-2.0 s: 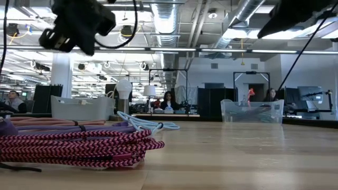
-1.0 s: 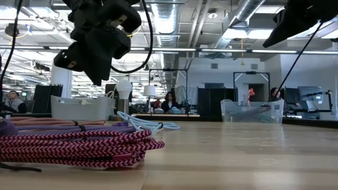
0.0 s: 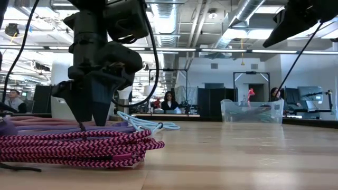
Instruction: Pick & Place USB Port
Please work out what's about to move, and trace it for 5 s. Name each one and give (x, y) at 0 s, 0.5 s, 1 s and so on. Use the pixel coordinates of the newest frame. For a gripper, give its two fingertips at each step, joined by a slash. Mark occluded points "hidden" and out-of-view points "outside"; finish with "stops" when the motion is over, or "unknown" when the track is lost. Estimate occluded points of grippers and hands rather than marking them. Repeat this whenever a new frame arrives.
salmon pink cable bundle: (56, 123) (72, 102) (89, 81) (95, 67) (80, 80) (79, 89) (79, 92) (78, 94) (76, 102) hidden hidden
robot's left gripper: (90, 131)/(103, 126) (107, 129)/(108, 129) (116, 83)/(116, 82) (109, 58)/(110, 58) (90, 74)/(90, 74) (95, 82)/(96, 82) (88, 87)/(88, 88) (89, 87)/(91, 88) (88, 88)/(93, 91) (95, 87)/(99, 90) (114, 75)/(116, 74)
robot's right gripper: (264, 45)/(264, 45) (264, 45)/(264, 45) (264, 45)/(264, 45) (264, 45)/(264, 45) (264, 45)/(264, 45) (264, 45)/(264, 45) (260, 41)/(260, 41) (260, 41)/(260, 41) (259, 39)/(259, 39) (259, 39)/(259, 39) (254, 33)/(254, 33)

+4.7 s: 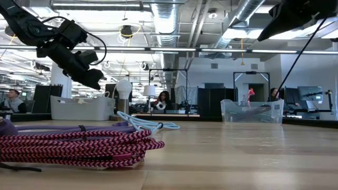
robot's left gripper: (95, 87)/(99, 89) (125, 64)/(126, 62) (147, 49)/(147, 49) (148, 40)/(149, 40) (144, 46)/(144, 46) (111, 51)/(110, 49) (77, 49)/(74, 44) (79, 43)/(78, 41) (108, 26)/(108, 25) (95, 41)/(95, 41) outside
robot's right gripper: (259, 39)/(259, 39) (251, 34)/(251, 34) (242, 37)/(242, 37) (244, 36)/(244, 36) (244, 36)/(244, 36) (244, 35)/(244, 35) (244, 35)/(244, 35) (244, 35)/(244, 35) (248, 42)/(248, 42) (255, 52)/(255, 52) (254, 54)/(254, 54)

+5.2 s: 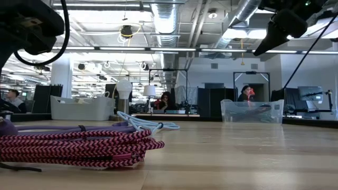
green cable bundle: hidden hidden hidden hidden hidden hidden hidden (72, 55) (73, 67) (74, 85) (76, 91)
robot's left gripper: outside outside outside outside outside (22, 123)/(23, 123) (93, 75)/(94, 75) (90, 41)/(90, 41) (69, 62)/(70, 62) (80, 79)/(80, 79) (81, 77)/(82, 78)

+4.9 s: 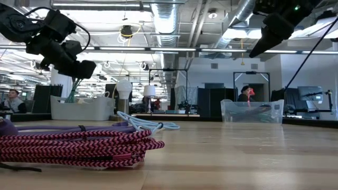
green cable bundle: (74, 89) (84, 100) stops
robot's left gripper: (81, 77)/(82, 78) (80, 75)/(86, 76) (116, 72)/(116, 71) (129, 71)/(129, 69) (149, 88)/(153, 84) (164, 60)/(167, 53) (176, 31)/(178, 26) (185, 55)/(185, 55) (158, 79)/(158, 79) (150, 92)/(155, 90) (163, 105)/(175, 99)
robot's right gripper: (250, 57)/(250, 57) (250, 57)/(250, 57) (250, 57)/(250, 57) (244, 50)/(244, 50) (244, 50)/(244, 50) (248, 54)/(248, 54) (250, 56)/(250, 56) (252, 58)/(252, 58) stops

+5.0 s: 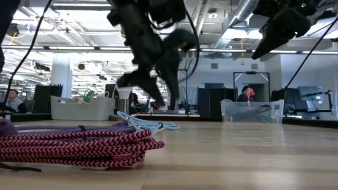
light blue cable bundle: (147, 125) (147, 125) (147, 125) (145, 115) (141, 99) (138, 83) (119, 59) (94, 73) (79, 88) (76, 96) hidden
robot's left gripper: (163, 105)/(175, 99) (159, 122)/(170, 119) (158, 130)/(170, 126) (157, 134)/(167, 131) (163, 131)/(164, 131) (163, 75)/(163, 75) (132, 50)/(132, 50) (102, 67)/(102, 67) (91, 78)/(91, 78) (87, 90)/(87, 90) (93, 83)/(97, 84)

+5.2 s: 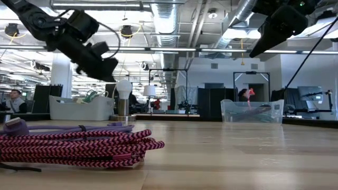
robot's left gripper: (111, 81)/(115, 82) (125, 70)/(125, 65) (135, 17)/(133, 5) outside (142, 52)/(142, 52) (120, 78)/(120, 78) (74, 64)/(74, 64) (94, 76)/(101, 73) (97, 107)/(114, 100) (78, 139)/(94, 134) (95, 135)/(113, 125)
robot's right gripper: (250, 56)/(250, 56) (250, 56)/(250, 56) (245, 51)/(245, 51) (246, 52)/(246, 52) (249, 55)/(249, 55) (250, 56)/(250, 56) (252, 58)/(252, 58) (256, 63)/(256, 63) (253, 74)/(253, 74) (250, 72)/(250, 72) (250, 71)/(250, 71)

